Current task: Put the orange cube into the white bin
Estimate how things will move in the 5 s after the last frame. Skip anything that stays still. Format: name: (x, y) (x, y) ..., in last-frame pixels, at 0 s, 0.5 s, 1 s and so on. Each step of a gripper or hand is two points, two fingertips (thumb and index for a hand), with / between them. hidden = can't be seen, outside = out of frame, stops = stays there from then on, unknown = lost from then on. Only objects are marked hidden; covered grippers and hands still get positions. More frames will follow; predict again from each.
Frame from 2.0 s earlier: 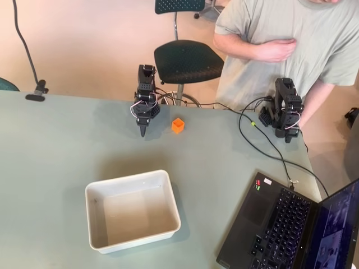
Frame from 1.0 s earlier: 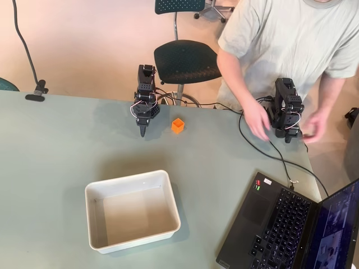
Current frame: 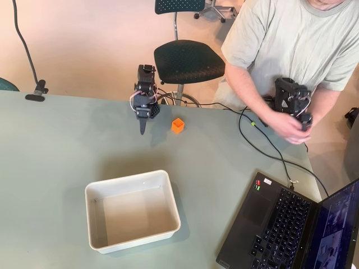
left gripper: (142, 134)/(142, 133) (158, 128)/(156, 127) (173, 122)/(171, 120) (186, 118)/(181, 115) (188, 128)/(173, 115) (187, 129)/(172, 114) (186, 133)/(172, 116) (187, 136)/(172, 119) (188, 137)/(173, 121) (186, 138)/(172, 121) (185, 138)/(171, 121)
right gripper: (304, 131)/(294, 130) (314, 127)/(301, 124) (325, 124)/(308, 117) (333, 122)/(311, 111) (330, 128)/(302, 106) (330, 129)/(301, 103) (328, 133)/(302, 106) (327, 135)/(301, 109) (327, 137)/(301, 111) (324, 138)/(299, 111) (324, 138)/(299, 111)
hand on the left: (301, 127)/(309, 136) (314, 124)/(321, 131) (328, 121)/(333, 127) (337, 120)/(341, 124) (330, 126)/(335, 131) (328, 127)/(334, 132) (327, 131)/(332, 135) (326, 133)/(332, 138) (326, 135)/(332, 139) (322, 136)/(327, 140) (322, 135)/(326, 140)
hand on the right: (306, 128)/(297, 137) (310, 123)/(301, 127) (314, 118)/(305, 117) (315, 114)/(307, 109) (308, 115)/(301, 108) (307, 115)/(301, 107) (306, 118)/(301, 110) (306, 120)/(300, 112) (306, 122)/(300, 114) stops

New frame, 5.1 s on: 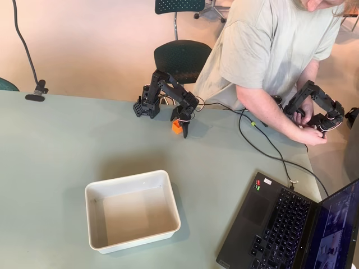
orange cube: (178, 127) (178, 126) (178, 126) (178, 127) (178, 127) (178, 127) (186, 128) (177, 134) (143, 150) (111, 167) (124, 172)
left gripper: (185, 138)/(171, 121) (182, 132)/(173, 122) (183, 133)/(174, 122) (184, 133)/(175, 122) (182, 132)/(173, 122) (183, 132)/(176, 123) (191, 133)/(183, 124) (179, 137)/(175, 131) (143, 152)/(143, 147) (109, 168)/(111, 163) (124, 171)/(125, 166)
right gripper: (324, 138)/(299, 111) (325, 134)/(301, 111) (325, 134)/(300, 112) (324, 134)/(300, 113) (323, 135)/(299, 113) (324, 134)/(301, 114) (338, 135)/(311, 117) (335, 138)/(316, 126) (322, 153)/(308, 147) (311, 169)/(300, 169) (327, 171)/(314, 172)
hand on the left: (322, 135)/(326, 140) (325, 131)/(329, 136) (325, 132)/(328, 136) (324, 132)/(328, 137) (323, 133)/(326, 137) (324, 131)/(327, 136) (338, 132)/(342, 137) (332, 134)/(340, 141) (319, 148)/(328, 157) (308, 164)/(317, 173) (323, 166)/(333, 174)
hand on the right: (303, 123)/(298, 115) (307, 120)/(301, 114) (307, 121)/(301, 115) (307, 122)/(300, 116) (306, 122)/(300, 116) (308, 122)/(301, 117) (319, 123)/(311, 120) (325, 130)/(316, 127) (320, 150)/(308, 153) (314, 171)/(300, 180) (324, 177)/(307, 187)

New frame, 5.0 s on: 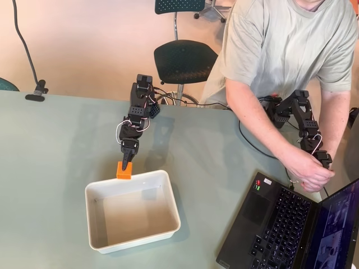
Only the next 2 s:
orange cube: (125, 170) (123, 202) (112, 215) stops
left gripper: (123, 170)/(125, 166) (126, 176)/(126, 168) (126, 171)/(126, 163) (139, 136)/(139, 132) (140, 131)/(140, 128)
right gripper: (326, 171)/(314, 171) (330, 170)/(314, 172) (326, 158)/(312, 158) (325, 131)/(313, 129) (310, 126)/(300, 124)
hand on the left: (323, 166)/(333, 174) (325, 165)/(336, 171) (322, 154)/(332, 161) (321, 127)/(331, 134) (307, 122)/(314, 128)
hand on the right: (324, 177)/(307, 187) (324, 178)/(306, 187) (319, 162)/(304, 171) (320, 128)/(310, 133) (311, 126)/(300, 132)

